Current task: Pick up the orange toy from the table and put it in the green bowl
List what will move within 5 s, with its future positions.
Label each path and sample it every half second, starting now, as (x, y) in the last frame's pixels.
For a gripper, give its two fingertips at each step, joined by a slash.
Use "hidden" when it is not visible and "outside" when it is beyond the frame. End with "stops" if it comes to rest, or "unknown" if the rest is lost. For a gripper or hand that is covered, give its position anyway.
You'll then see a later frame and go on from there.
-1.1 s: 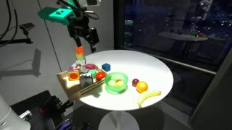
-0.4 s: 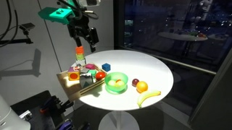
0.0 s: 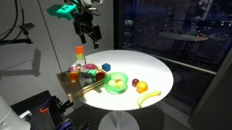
black robot gripper: (84, 43)/(96, 48) (98, 46)/(109, 51) (111, 55)/(122, 61) (125, 66)/(135, 74) (131, 72)/(142, 80) (133, 74)/(145, 82) (134, 75)/(145, 84) (135, 78)/(146, 87) (137, 81)/(148, 90) stops

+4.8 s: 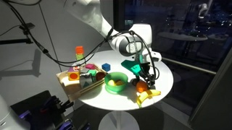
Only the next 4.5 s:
orange toy fruit: (142, 87) (142, 87) (142, 86) (143, 86) (142, 81) (137, 75) (127, 75) (117, 78) (116, 77) (116, 76)
black robot gripper: (138, 82)/(149, 90) (138, 83)/(150, 90) (139, 83)/(149, 90) (140, 83)/(148, 89) (138, 78)/(147, 84) (133, 71)/(142, 77) (124, 71)/(132, 77) (117, 70)/(126, 79) (111, 69)/(121, 77) (106, 67)/(115, 75)

